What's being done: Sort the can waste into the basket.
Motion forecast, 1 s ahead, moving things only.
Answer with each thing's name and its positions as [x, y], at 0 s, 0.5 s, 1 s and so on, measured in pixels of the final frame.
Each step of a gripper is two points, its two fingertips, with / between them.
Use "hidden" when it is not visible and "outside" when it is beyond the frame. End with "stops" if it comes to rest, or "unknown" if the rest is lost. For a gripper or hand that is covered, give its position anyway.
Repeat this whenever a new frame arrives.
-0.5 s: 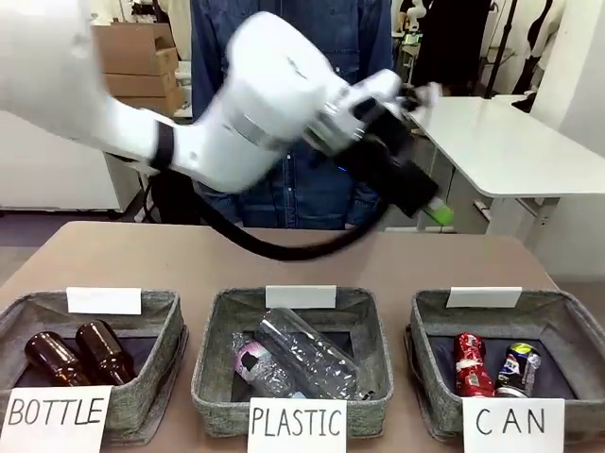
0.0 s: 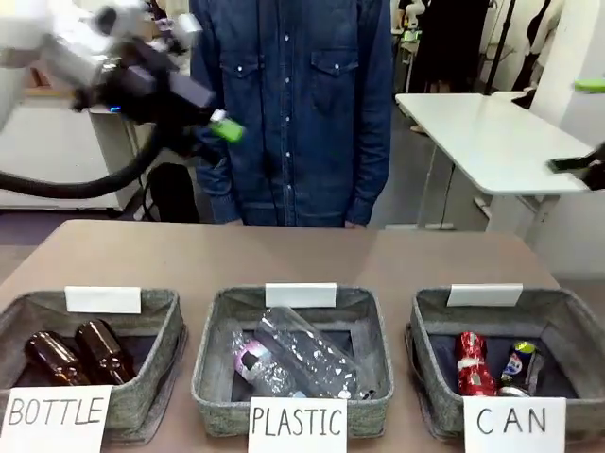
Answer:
robot's left gripper: [251, 143]/[237, 163] [112, 128]/[119, 172] [121, 133]/[126, 176]
robot's right gripper: [561, 166]/[587, 92] [437, 183]/[444, 120] [428, 184]/[433, 124]

